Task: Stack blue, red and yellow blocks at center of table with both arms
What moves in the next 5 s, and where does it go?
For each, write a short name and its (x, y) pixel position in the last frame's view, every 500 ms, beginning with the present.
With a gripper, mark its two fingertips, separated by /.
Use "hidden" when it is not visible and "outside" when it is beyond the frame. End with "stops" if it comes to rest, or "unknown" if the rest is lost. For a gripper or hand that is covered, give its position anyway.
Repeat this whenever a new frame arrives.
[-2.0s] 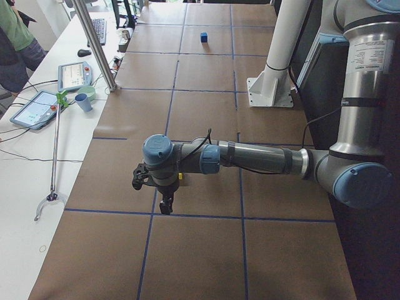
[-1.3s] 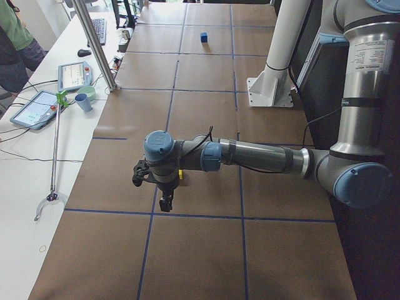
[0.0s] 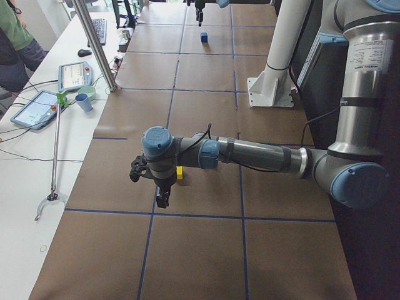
blue block: (204, 37) (204, 37) (204, 37) (202, 38) (198, 40) (194, 46) (190, 60) (191, 76) (193, 83) (194, 85) (194, 87)
robot's right gripper: (202, 30)/(200, 25) (206, 37)/(204, 32) (207, 41)/(205, 35) (206, 43)/(203, 37) (204, 43)/(203, 40) (193, 50)/(192, 47) (190, 67)/(190, 63) (191, 83)/(192, 78) (193, 89)/(194, 84) stops

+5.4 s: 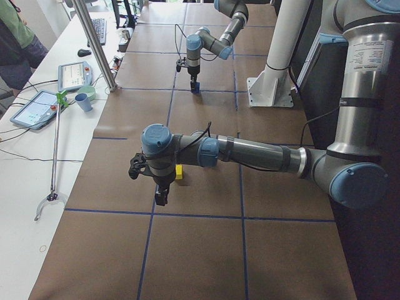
red block: hidden hidden hidden (208, 159) (208, 159) (208, 159) (208, 159) (208, 159) (208, 159) (208, 156) (208, 151)
robot's left gripper: (165, 203)/(172, 181) (165, 202)/(171, 181) (155, 190)/(163, 169) (159, 174)/(170, 157) (178, 151)/(188, 137) (193, 154)/(203, 142) (199, 162)/(208, 150) (201, 160)/(210, 148) (201, 163)/(209, 150) (202, 163)/(208, 154) (202, 149)/(207, 142)
robot's right gripper: (194, 92)/(195, 87) (194, 92)/(196, 84) (186, 78)/(187, 70) (179, 50)/(178, 42) (183, 22)/(180, 16) (200, 6)/(195, 1) stops

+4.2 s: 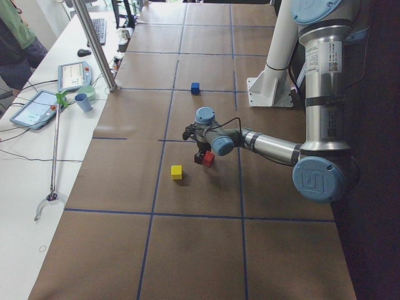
red block: (208, 159) (208, 154) (208, 149) (198, 100) (195, 83) (195, 78) (196, 78) (196, 79) stops
robot's left gripper: (201, 164)/(209, 151) (202, 160)/(207, 153) (200, 136)/(204, 129) (193, 103)/(196, 96) (190, 84)/(191, 79) (193, 79)/(194, 74) (194, 81)/(194, 76) (193, 82)/(194, 77) stops

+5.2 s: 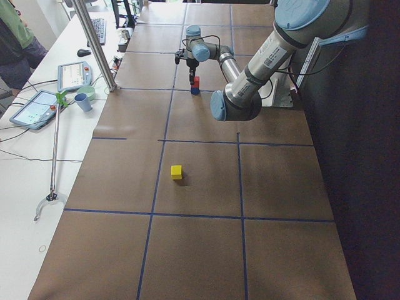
robot's left gripper: (192, 85)/(193, 80) (192, 85)/(193, 78) (190, 81)/(192, 72) (182, 92)/(186, 82) (168, 124)/(172, 112) (167, 167)/(170, 152) (173, 181)/(174, 164) (175, 172)/(175, 156) (178, 171)/(178, 156) (180, 169)/(180, 153) (176, 172)/(176, 156)

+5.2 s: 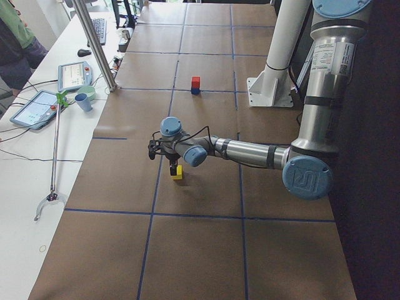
yellow block: (177, 172) (177, 171) (177, 171) (175, 161) (171, 131) (178, 106) (190, 83) (195, 77) stops
robot's left gripper: (175, 174)/(175, 158) (174, 178)/(174, 162) (176, 178)/(176, 165) (175, 173)/(175, 164) (166, 138)/(168, 130) (174, 106)/(175, 99) (189, 87)/(189, 80) (194, 80)/(194, 74) stops

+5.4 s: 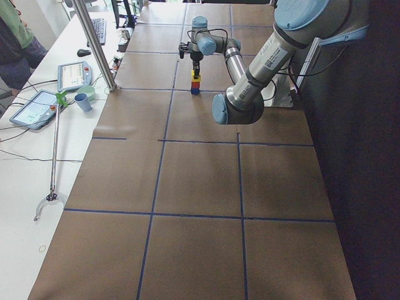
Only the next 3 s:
robot's left gripper: (196, 79)/(195, 72) (194, 77)/(194, 67) (185, 88)/(187, 77) (163, 122)/(171, 110) (154, 174)/(163, 156) (180, 209)/(185, 187) (190, 217)/(193, 194)

